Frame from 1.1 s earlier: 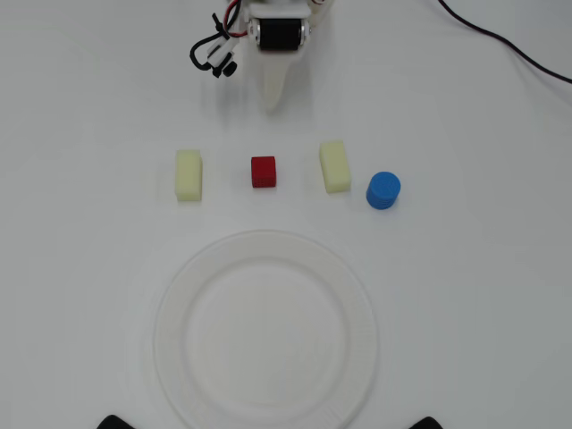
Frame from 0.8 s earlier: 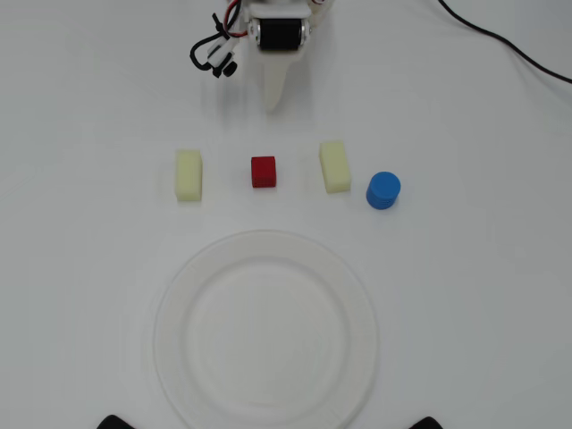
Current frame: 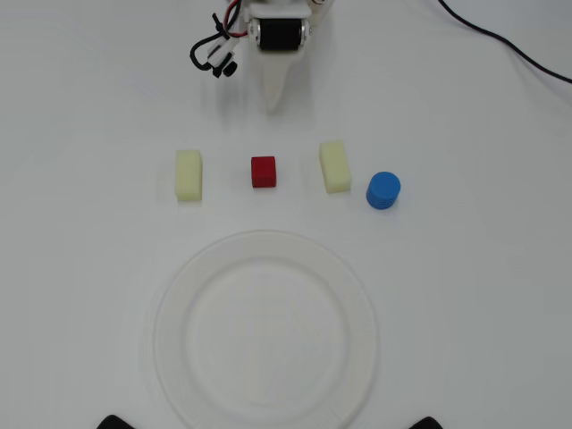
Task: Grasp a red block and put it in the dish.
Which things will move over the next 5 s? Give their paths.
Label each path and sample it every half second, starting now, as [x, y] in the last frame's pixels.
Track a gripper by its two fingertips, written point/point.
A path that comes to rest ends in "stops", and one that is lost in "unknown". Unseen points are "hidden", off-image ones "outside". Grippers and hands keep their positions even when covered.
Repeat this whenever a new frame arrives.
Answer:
red block: [264, 172] [264, 172] [264, 172] [264, 172] [264, 172] [264, 172] [263, 171] [262, 166] [260, 172] [271, 184] [278, 230]
white robot gripper: [271, 112]/[269, 108] [270, 112]/[268, 108] [257, 104]/[256, 101] [278, 99]/[276, 95] [297, 137]/[295, 127] [297, 187]/[294, 156] [265, 202]/[264, 163] [263, 186]/[263, 160] [262, 191]/[260, 169] [277, 202]/[271, 180] [285, 250]/[279, 226]

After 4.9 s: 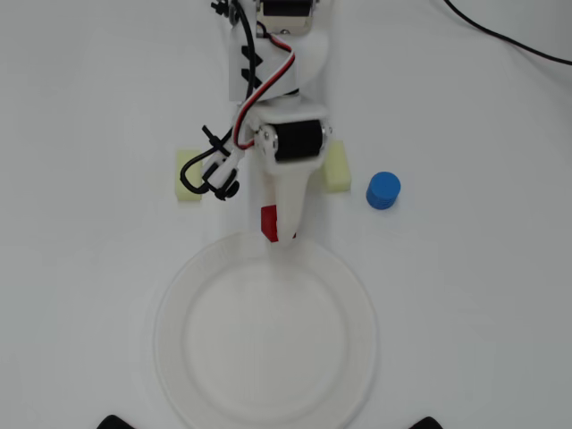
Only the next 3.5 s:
red block: [278, 223] [276, 259] [267, 267] [275, 292] stops
white robot gripper: [285, 243]/[279, 219] [283, 280]/[278, 254] [275, 287]/[270, 262] [278, 287]/[272, 259] [276, 201]/[264, 171] [273, 135]/[258, 117] [277, 139]/[265, 120] [272, 139]/[267, 119]

